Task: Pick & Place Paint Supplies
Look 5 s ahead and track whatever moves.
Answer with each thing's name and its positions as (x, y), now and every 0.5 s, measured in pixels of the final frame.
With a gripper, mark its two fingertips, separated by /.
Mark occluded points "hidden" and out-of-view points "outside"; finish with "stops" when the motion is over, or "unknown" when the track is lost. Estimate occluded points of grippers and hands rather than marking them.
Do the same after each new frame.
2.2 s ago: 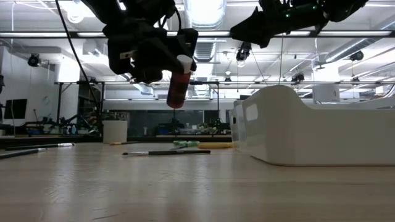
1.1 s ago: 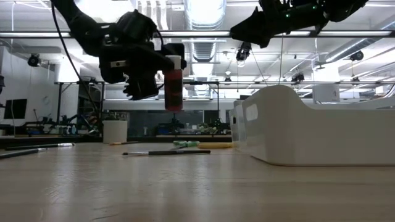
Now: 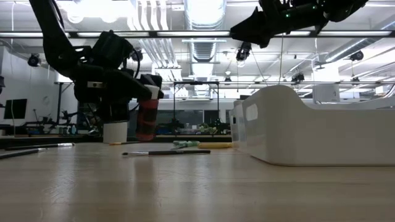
red paint bottle with white cap: (147, 113) (144, 118) (143, 120) (143, 121) (137, 125) (133, 125) (139, 125) stops
robot's left gripper: (152, 97)/(161, 97) (146, 105)/(155, 105) (147, 106)/(156, 106) (148, 108)/(155, 109) (147, 109)/(155, 110) (147, 109)/(157, 110) (148, 108)/(158, 109) (166, 77)/(173, 76) (154, 68)/(163, 61) (156, 58)/(165, 44) (153, 65)/(159, 54)

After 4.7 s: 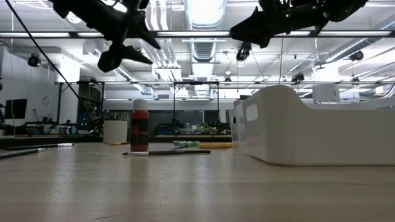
robot's left gripper: (153, 65)/(160, 52) (154, 62)/(158, 51) (157, 64)/(158, 54) (146, 94)/(147, 89) (142, 102)/(144, 97) (143, 102)/(146, 95) (145, 101)/(148, 91) (145, 90)/(148, 80) (137, 105)/(139, 97) (142, 107)/(144, 102) (138, 113)/(140, 108)

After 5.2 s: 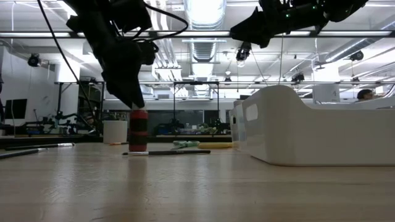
red paint bottle with white cap: (138, 126) (138, 126) (138, 126) (152, 111) (196, 60) (220, 54) (247, 66) (257, 76) (261, 82) (262, 91) (260, 107)
robot's left gripper: (140, 112)/(142, 107) (142, 110)/(143, 106) (142, 109)/(143, 107) (155, 94)/(157, 91) (194, 38)/(196, 34) (213, 42)/(216, 38) (240, 51)/(245, 47) (250, 59)/(254, 55) (253, 63)/(257, 60) (258, 78)/(263, 75) (256, 91)/(262, 88)

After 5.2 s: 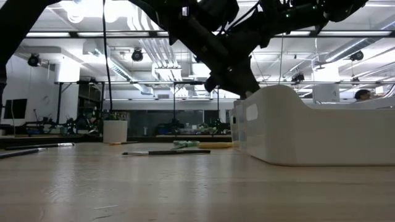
red paint bottle with white cap: (259, 113) (255, 115) (253, 113) (250, 114) (246, 120) stops
robot's left gripper: (253, 96)/(258, 94) (247, 102)/(253, 98) (252, 89)/(257, 85) (242, 97)/(247, 94) (240, 106)/(245, 103) (238, 103)/(249, 95) (220, 71)/(229, 61) (152, 63)/(170, 46) (82, 50)/(118, 21) outside outside

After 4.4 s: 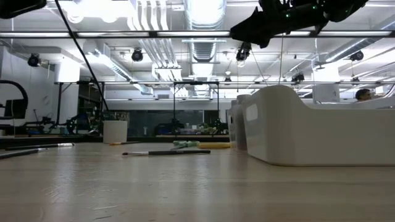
pink paint bottle with white cap: hidden hidden hidden (1, 150) (0, 149) (23, 139) (79, 115) (135, 91) (151, 108) (165, 121) (176, 129)
robot's left gripper: outside outside outside outside outside outside outside/(6, 68) (133, 100)/(148, 91) (162, 109)/(174, 101) (153, 135)/(166, 130) (184, 137)/(196, 131)

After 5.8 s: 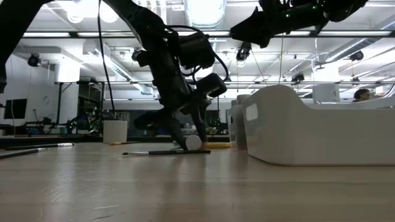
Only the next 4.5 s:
robot's left gripper: (185, 150)/(203, 142) (180, 131)/(199, 122) (174, 105)/(194, 97) (186, 136)/(206, 129) (187, 135)/(206, 129) (187, 133)/(205, 127) (181, 133)/(211, 124) (181, 141)/(212, 133) (180, 147)/(212, 139) (185, 149)/(205, 145)

